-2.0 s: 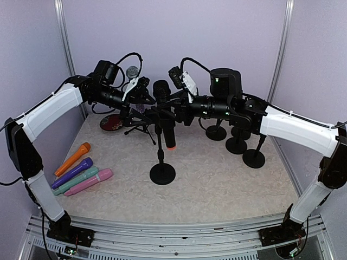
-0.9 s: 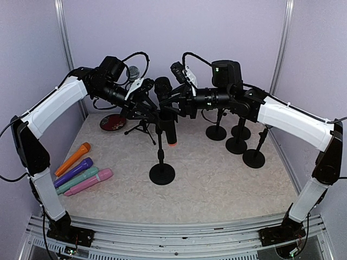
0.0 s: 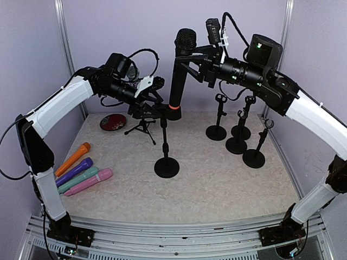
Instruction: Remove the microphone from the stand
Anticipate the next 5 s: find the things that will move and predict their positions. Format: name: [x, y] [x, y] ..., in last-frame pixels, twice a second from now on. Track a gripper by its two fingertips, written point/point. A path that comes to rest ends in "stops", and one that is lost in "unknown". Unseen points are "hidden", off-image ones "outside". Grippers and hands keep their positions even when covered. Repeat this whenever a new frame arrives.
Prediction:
black microphone with orange end: [180, 68] [173, 84] [142, 107] [133, 108] [121, 135] [125, 158] [123, 169] stops
robot's left gripper: [162, 102]/[160, 117] [152, 95]/[150, 120] [144, 97]/[144, 115] [138, 107]/[138, 114] [126, 135]/[128, 142] [127, 159]/[128, 166] [125, 167]/[127, 174] [122, 162]/[127, 173] [123, 143]/[130, 156] stops
robot's right gripper: [177, 59]/[182, 53] [171, 75]/[174, 70] [137, 100]/[141, 94] [127, 103]/[135, 93] [148, 85]/[165, 69] [175, 103]/[191, 92] [178, 120]/[192, 109] [176, 133]/[189, 123] [164, 148]/[176, 140] [160, 148]/[170, 141] [163, 149]/[167, 146]

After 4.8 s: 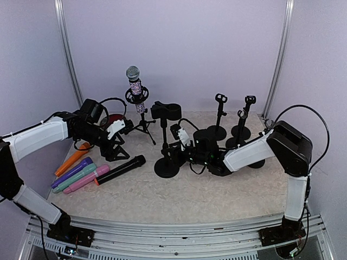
black round-base stand with wide clip: [166, 142] [167, 140] [164, 121] [163, 116] [162, 110] [160, 101] [162, 97] [160, 94] [160, 95] [160, 92] [160, 88]
robot's left gripper: [124, 144]/[128, 157] [124, 142]/[128, 157] [138, 140]/[136, 160] [144, 141]/[140, 158] [144, 143]/[143, 147] [143, 139]/[143, 144] [147, 138]/[147, 143] [144, 134]/[145, 138] [144, 133]/[145, 137] [144, 132]/[145, 136] [146, 131]/[147, 135]
robot's right gripper: [162, 152]/[169, 147] [163, 148]/[167, 145] [159, 127]/[162, 126] [158, 121]/[160, 122] [157, 115]/[160, 116] [155, 108]/[156, 108] [161, 107]/[158, 105] [159, 99]/[170, 97] [150, 103]/[156, 102] [148, 102]/[151, 100] [150, 98]/[150, 96]

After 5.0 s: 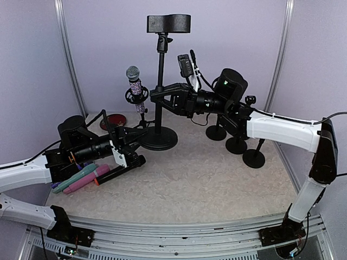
black round-base stand with wide clip: [160, 88] [160, 92] [159, 97] [158, 104] [176, 113] [189, 119] stops
robot's left gripper: [147, 131]/[147, 135] [150, 135]/[151, 140] [146, 128]/[146, 133] [145, 130]/[146, 135] [139, 113]/[143, 138] [123, 109]/[129, 135] [109, 109]/[118, 132] [104, 97]/[115, 117] [97, 91]/[110, 104] [96, 101]/[108, 112] [95, 102]/[107, 113]
robot's right gripper: [151, 98]/[150, 96] [161, 108]/[153, 102] [160, 96]/[172, 92] [149, 106]/[158, 102] [162, 113]/[165, 111] [188, 122]/[191, 121] [185, 118]/[192, 116] [189, 123]/[208, 120] [173, 111]/[194, 106] [137, 89]/[149, 90] [140, 94]/[149, 97]

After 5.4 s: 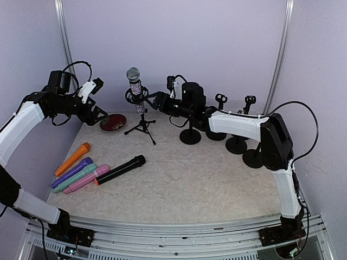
glittery microphone with silver head: [137, 90] [137, 90] [136, 91] [132, 99] [140, 101] [153, 105] [163, 117] [172, 128] [181, 134] stops
black tripod stand with shock mount: [141, 115] [141, 115] [141, 115] [138, 117] [147, 122] [160, 127] [168, 140] [172, 149] [173, 152] stops
robot's left gripper: [95, 104]/[107, 115] [95, 104]/[106, 116] [91, 102]/[103, 115] [91, 103]/[103, 115] [106, 105]/[116, 121] [111, 107]/[121, 124] [119, 108]/[127, 127] [128, 106]/[133, 129] [160, 96]/[163, 119] [171, 110]/[168, 137] [174, 122]/[167, 152]
robot's right gripper: [147, 98]/[155, 102] [146, 89]/[152, 93] [144, 90]/[146, 93] [142, 96]/[142, 97] [151, 101]/[152, 102] [166, 98]/[166, 100] [178, 118]/[178, 119] [182, 119]/[182, 120] [185, 114]/[189, 123] [187, 112]/[193, 120] [184, 124]/[192, 130]

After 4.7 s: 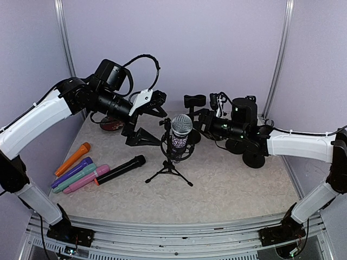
glittery microphone with silver head: [179, 138] [181, 135] [181, 135] [181, 134] [181, 132] [180, 130] [178, 128] [176, 108] [152, 61] [126, 111] [119, 134]
black tripod stand with shock mount: [172, 154] [172, 153] [172, 153] [172, 153] [172, 152] [173, 150] [174, 148] [173, 146] [173, 146] [175, 143] [175, 143]
robot's left gripper: [166, 117]/[161, 144] [183, 119]/[176, 149] [186, 114]/[183, 131] [183, 113]/[176, 139] [187, 119]/[185, 137] [188, 122]/[187, 132] [190, 119]/[189, 128] [187, 96]/[186, 106] [157, 42]/[155, 55] [127, 100]/[130, 108] [128, 128]/[129, 136]
robot's right gripper: [184, 117]/[192, 124] [185, 136]/[193, 140] [184, 163]/[193, 163] [176, 173]/[185, 171] [172, 176]/[179, 173] [174, 174]/[175, 173] [179, 168]/[180, 168] [179, 167]/[180, 166] [180, 166]/[181, 166] [176, 164]/[187, 163] [185, 154]/[197, 155]

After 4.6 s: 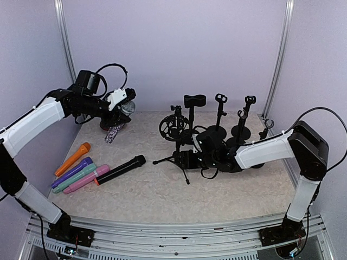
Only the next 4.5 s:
glittery microphone with silver head: [120, 122] [118, 137] [119, 146] [117, 150] stops
robot's left gripper: [127, 112]/[130, 120] [129, 131]/[129, 139] [130, 141]/[130, 149] [129, 147]/[129, 154] [128, 145]/[130, 159] [123, 122]/[126, 141] [114, 133]/[121, 149] [112, 134]/[121, 149] [110, 136]/[119, 151] [110, 135]/[119, 151]
robot's right gripper: [175, 160]/[188, 160] [188, 152]/[199, 153] [197, 146]/[207, 149] [194, 149]/[202, 152] [192, 147]/[199, 151] [183, 146]/[188, 149] [181, 143]/[183, 146] [182, 144]/[183, 145] stops

